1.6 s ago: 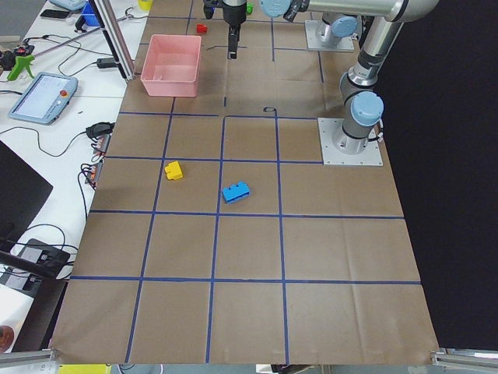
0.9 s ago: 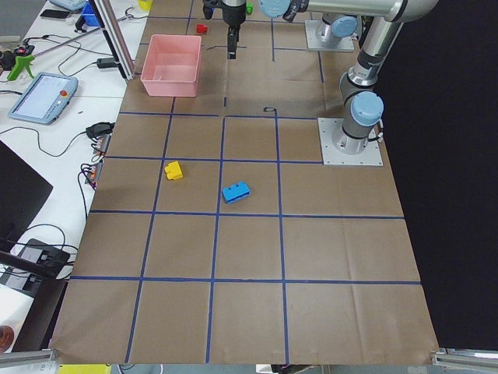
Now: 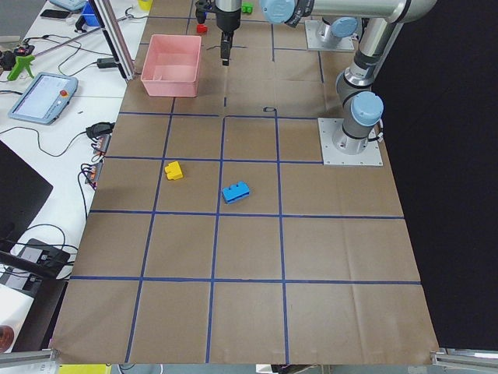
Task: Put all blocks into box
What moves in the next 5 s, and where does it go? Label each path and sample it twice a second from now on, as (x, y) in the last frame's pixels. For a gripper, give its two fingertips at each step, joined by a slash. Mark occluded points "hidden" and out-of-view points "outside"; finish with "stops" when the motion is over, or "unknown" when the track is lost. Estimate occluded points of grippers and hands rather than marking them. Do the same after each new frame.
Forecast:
robot's left gripper: (225, 67)/(228, 50) (221, 111)/(215, 91) (226, 153)/(216, 132) (237, 176)/(223, 156) (248, 177)/(234, 158) (251, 184)/(236, 167) (246, 196)/(233, 179) (239, 205)/(226, 189) stops
robot's right gripper: outside outside outside outside outside outside outside (241, 5)/outside (243, 8)/outside (245, 9)/(247, 0) (247, 11)/(249, 2)

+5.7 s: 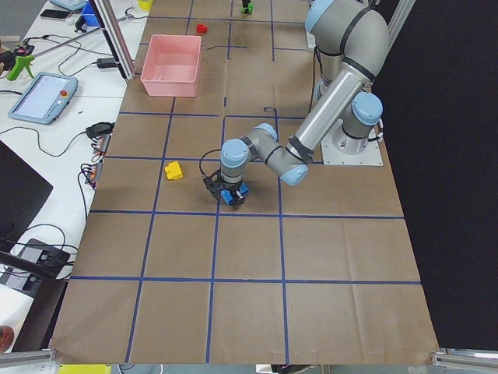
blue block: (236, 192) (236, 192) (237, 192) (235, 187) (218, 160) (201, 131) (193, 110) (185, 90) (177, 69) (173, 65) (172, 64)
green block: (247, 9) hidden hidden hidden hidden (193, 28) (189, 41) (185, 54) (181, 67) stops
robot's left gripper: (235, 203)/(225, 188) (235, 202)/(226, 189) (236, 199)/(228, 188) (235, 195)/(227, 183) (219, 174)/(213, 161) (197, 137)/(193, 123) (188, 112)/(188, 100) (182, 95)/(183, 84) (172, 75)/(172, 64) (167, 62)/(166, 52) (169, 69)/(167, 59)
robot's right gripper: (247, 12)/(249, 4) (249, 11)/(250, 5) (249, 2)/outside outside outside (192, 35)/(195, 31) (179, 49)/(183, 46) (176, 39)/(179, 35) (187, 10)/(188, 5) (198, 9)/(198, 1) (199, 18)/(199, 9)

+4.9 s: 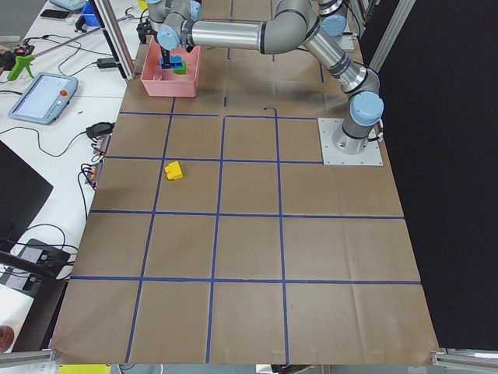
blue block: (171, 62) (173, 68) (175, 74) (176, 80) hidden hidden hidden hidden (177, 81) stops
red block: hidden hidden hidden (202, 29) hidden hidden (188, 18) (179, 39) (168, 66) (164, 76) (164, 76)
robot's left gripper: (168, 68)/(167, 58) (169, 67)/(166, 53) (162, 63)/(160, 48) (152, 87)/(150, 70) (154, 135)/(153, 116) (153, 153)/(165, 134) (146, 153)/(168, 142) (154, 162)/(175, 154) (162, 166)/(183, 158) (164, 169)/(184, 162) (163, 171)/(184, 164)
robot's right gripper: (199, 15)/(199, 6) (200, 24)/(200, 15) (203, 32)/(203, 23) (203, 34)/(203, 25) (203, 27)/(203, 24) (200, 4)/(200, 1) (191, 14)/(193, 11) (177, 52)/(180, 50) (169, 54)/(174, 49) (174, 39)/(180, 34) (197, 9)/(197, 1)

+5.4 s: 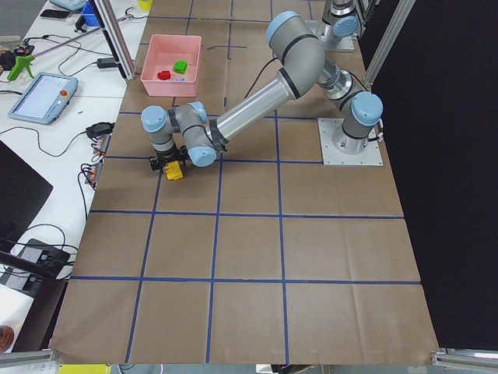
yellow block: (174, 171) (174, 170) (175, 170) (173, 167) (168, 155) (165, 130) (166, 95) (171, 64) (174, 62) (173, 77) (173, 78)
robot's left gripper: (164, 172)/(184, 165) (167, 172)/(185, 165) (169, 171)/(183, 166) (168, 170)/(181, 166) (161, 159)/(174, 153) (152, 134)/(163, 126) (154, 99)/(159, 89) (165, 70)/(167, 59) (168, 67)/(170, 57) (167, 67)/(169, 52) (170, 56)/(172, 40)

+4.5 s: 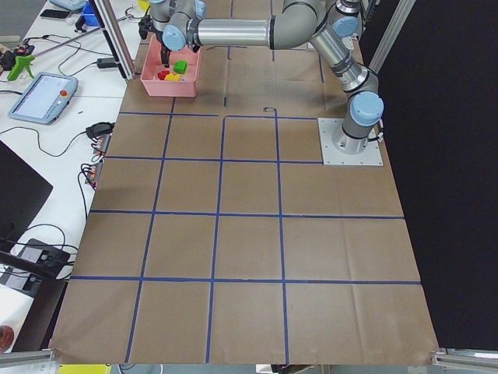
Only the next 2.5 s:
robot's left gripper: (167, 67)/(169, 52) (170, 56)/(172, 40) (184, 67)/(188, 51) (211, 62)/(215, 47) (224, 59)/(227, 43) (227, 59)/(230, 44)

